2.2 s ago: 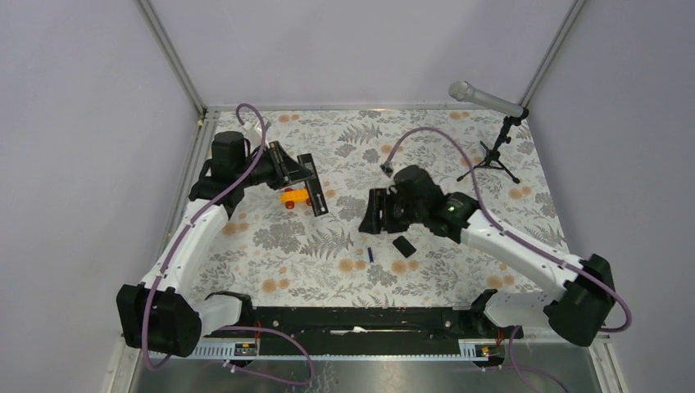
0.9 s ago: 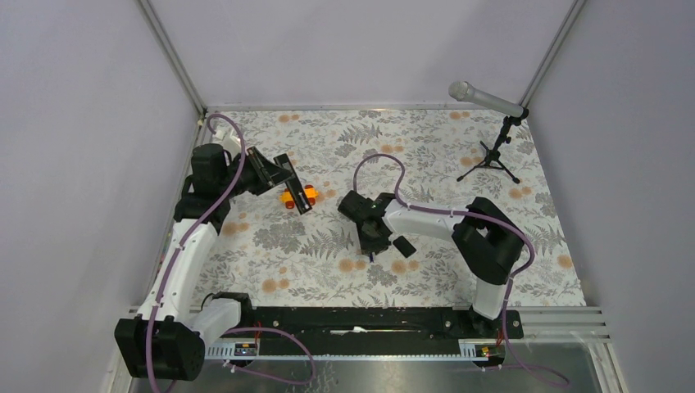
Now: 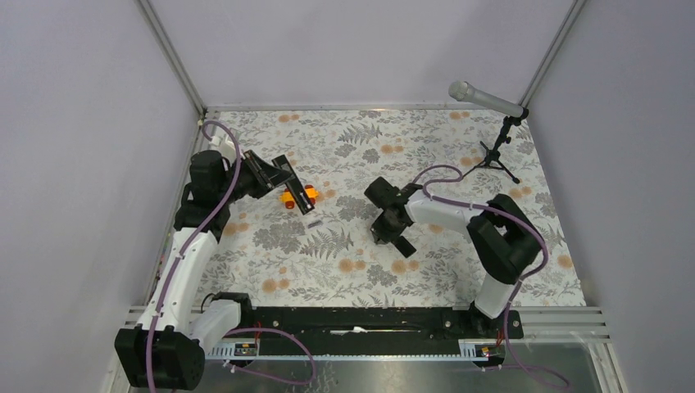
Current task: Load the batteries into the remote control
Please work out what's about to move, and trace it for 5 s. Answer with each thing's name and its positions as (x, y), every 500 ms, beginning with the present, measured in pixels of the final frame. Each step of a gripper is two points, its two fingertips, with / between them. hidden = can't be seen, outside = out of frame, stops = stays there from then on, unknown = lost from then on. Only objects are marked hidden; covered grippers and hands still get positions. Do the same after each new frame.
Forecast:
black remote control: (293, 185) (273, 190) (244, 186) (241, 184) (255, 187) (323, 230) (354, 242) stops
small blue-purple battery: (314, 224) (231, 208) (211, 208) (211, 208) (211, 208) hidden hidden hidden (211, 208) stops
robot's left gripper: (289, 175)/(291, 173) (269, 184)/(271, 182) (228, 184)/(229, 181) (223, 181)/(224, 178) (246, 179)/(248, 177) (324, 218)/(326, 217) (354, 234)/(360, 231) (325, 234)/(349, 226) (241, 193)/(267, 177) (201, 202)/(219, 191) (202, 212)/(215, 203)
robot's right gripper: (378, 241)/(378, 241) (355, 217)/(364, 222) (350, 223)/(360, 227) (339, 213)/(351, 216) (337, 214)/(348, 216) (366, 206)/(378, 209) (386, 218)/(398, 222) (387, 219)/(399, 222) (390, 223)/(402, 226) (396, 220)/(408, 223) (399, 222)/(410, 226)

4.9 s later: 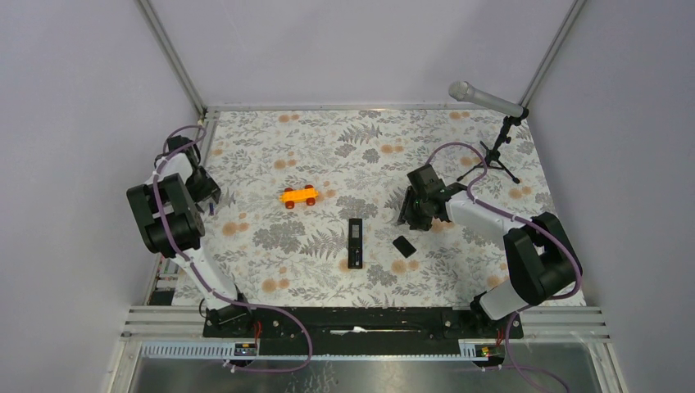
small blue-purple battery: (211, 208) (211, 208) (219, 209) (275, 215) (368, 228) (374, 237) (379, 245) (379, 245) (379, 245) (379, 245) (386, 250)
robot's left gripper: (202, 211)/(215, 202) (209, 210)/(214, 207) (216, 211)/(218, 210) (272, 211)/(274, 210) (370, 227)/(371, 227) (381, 242)/(383, 242) (373, 245)/(384, 245) (326, 202)/(351, 194) (274, 213)/(302, 199) (281, 223)/(308, 210) (286, 223)/(312, 210)
robot's right gripper: (399, 222)/(410, 226) (399, 221)/(410, 225) (397, 222)/(408, 226) (395, 222)/(406, 226) (414, 229)/(425, 234) (420, 235)/(432, 240) (419, 234)/(431, 239) (379, 238)/(398, 242) (362, 235)/(376, 234) (372, 237)/(382, 233) (384, 246)/(394, 242)

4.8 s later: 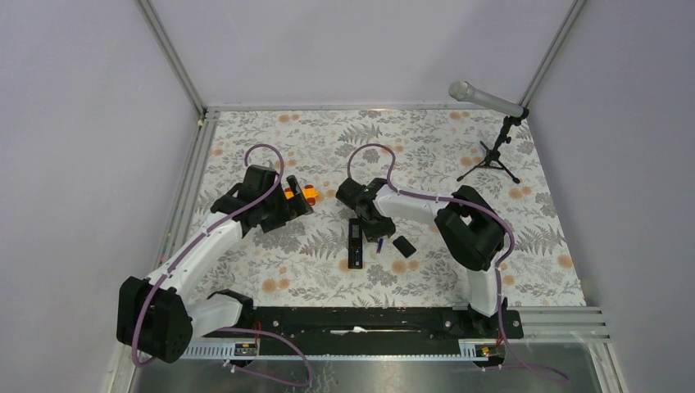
black remote control: (355, 243) (355, 243) (355, 243) (355, 243) (355, 243) (355, 243) (355, 243) (354, 243) (347, 238) (340, 233) (333, 228)
small blue-purple battery: (380, 245) (395, 257) stops
robot's left gripper: (284, 223)/(311, 210) (287, 223)/(313, 210) (287, 224)/(313, 211) (288, 225)/(315, 212) (288, 224)/(314, 211) (265, 216)/(290, 200) (274, 227)/(296, 209) (317, 238)/(336, 223) (343, 229)/(349, 224) (344, 228)/(346, 226) (331, 217)/(333, 215)
robot's right gripper: (378, 240)/(388, 236) (387, 254)/(397, 250) (398, 266)/(409, 263) (396, 257)/(404, 256) (388, 250)/(399, 252) (343, 253)/(371, 250) (351, 253)/(364, 252) (348, 251)/(360, 250) (338, 247)/(350, 246) (337, 245)/(360, 245) (396, 256)/(413, 259)

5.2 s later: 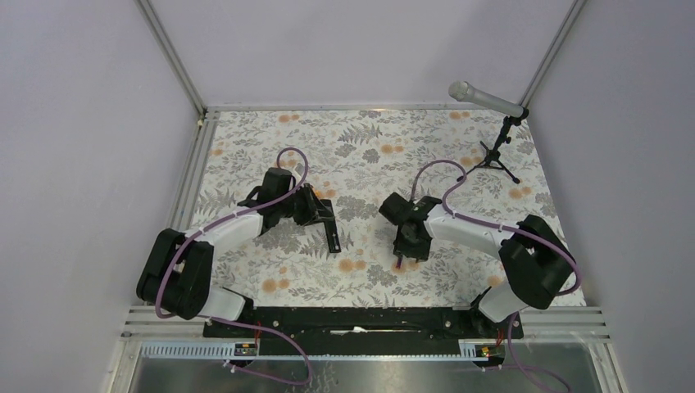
black remote control: (330, 226) (330, 226) (332, 224) (344, 217) (354, 209) (360, 204) (361, 201) (361, 200) (362, 194) (361, 195) (358, 199)
small blue-purple battery: (399, 261) (399, 261) (396, 256) (377, 226) (361, 207) (355, 209) (359, 213) (361, 216) stops
robot's left gripper: (330, 217)/(333, 216) (330, 217)/(332, 216) (330, 217)/(332, 216) (342, 210)/(344, 209) (358, 197)/(359, 195) (361, 195)/(363, 193) (362, 191)/(364, 189) (363, 189)/(365, 188) (363, 183)/(364, 182) (362, 184)/(363, 182) (359, 190)/(360, 188)
robot's right gripper: (403, 256)/(416, 259) (399, 255)/(406, 257) (399, 258)/(402, 258) (383, 228)/(385, 228) (355, 195)/(357, 195) (357, 199)/(359, 199) (358, 204)/(360, 204) (357, 209)/(360, 208) (351, 200)/(362, 199) (354, 200)/(364, 199) (358, 207)/(366, 206)

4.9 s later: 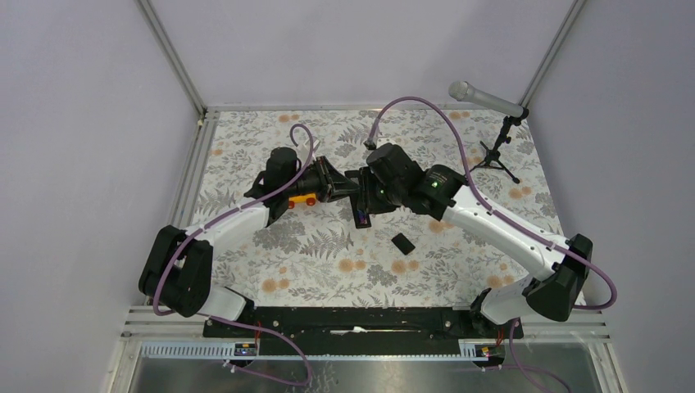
black remote control: (358, 199) (357, 201) (354, 203) (345, 226) (336, 234) (290, 221) (259, 216) (257, 215) (259, 217) (274, 217) (313, 217)
small blue-purple battery: (362, 217) (362, 221) (360, 222) (360, 247) (360, 261) (359, 263) (359, 263) hidden hidden hidden hidden
robot's left gripper: (359, 189)/(360, 187) (357, 192)/(359, 190) (356, 193)/(357, 192) (346, 216)/(348, 214) (337, 227)/(340, 226) (290, 206)/(293, 204) (249, 208)/(252, 205) (251, 207)/(253, 205) (253, 208)/(255, 206) (261, 210)/(263, 207) (307, 210)/(309, 209)
robot's right gripper: (358, 206)/(367, 205) (355, 214)/(362, 213) (357, 217)/(362, 216) (365, 245)/(373, 244) (364, 241)/(372, 240) (358, 255)/(365, 247) (367, 264)/(365, 249) (362, 267)/(358, 252) (358, 262)/(357, 260) (356, 261)/(357, 258) (364, 242)/(365, 240)

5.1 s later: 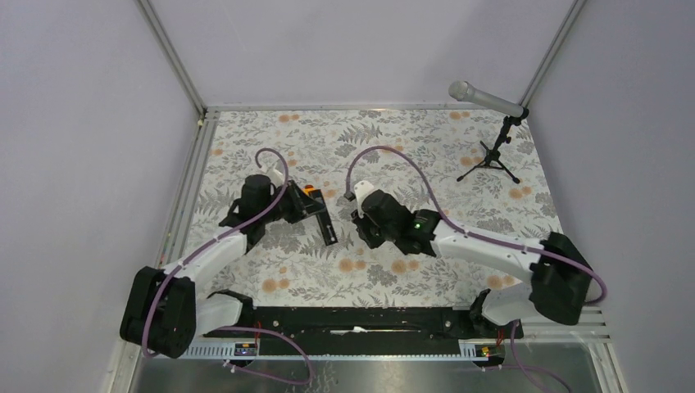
black remote control: (324, 217) (343, 203) (346, 204) (349, 200) (350, 195) (349, 186) (347, 172) (347, 170) stops
small blue-purple battery: hidden (351, 216) (352, 210) (355, 210) hidden (356, 199) (356, 188) (356, 185) (357, 188) hidden hidden
robot's left gripper: (322, 207)/(324, 206) (344, 194)/(345, 192) (347, 194)/(348, 192) (349, 191)/(350, 189) (350, 187)/(351, 185) (348, 176)/(348, 174) (346, 160)/(346, 158) (346, 159)/(345, 157) (346, 158)/(345, 156) stops
robot's right gripper: (361, 234)/(363, 233) (350, 217)/(352, 217) (350, 211)/(352, 210) (351, 210)/(356, 208) (346, 207)/(368, 200) (363, 177)/(388, 189) (352, 172)/(368, 192) (349, 170)/(364, 190) (349, 175)/(359, 191) (348, 180)/(355, 193) (345, 175)/(357, 194)

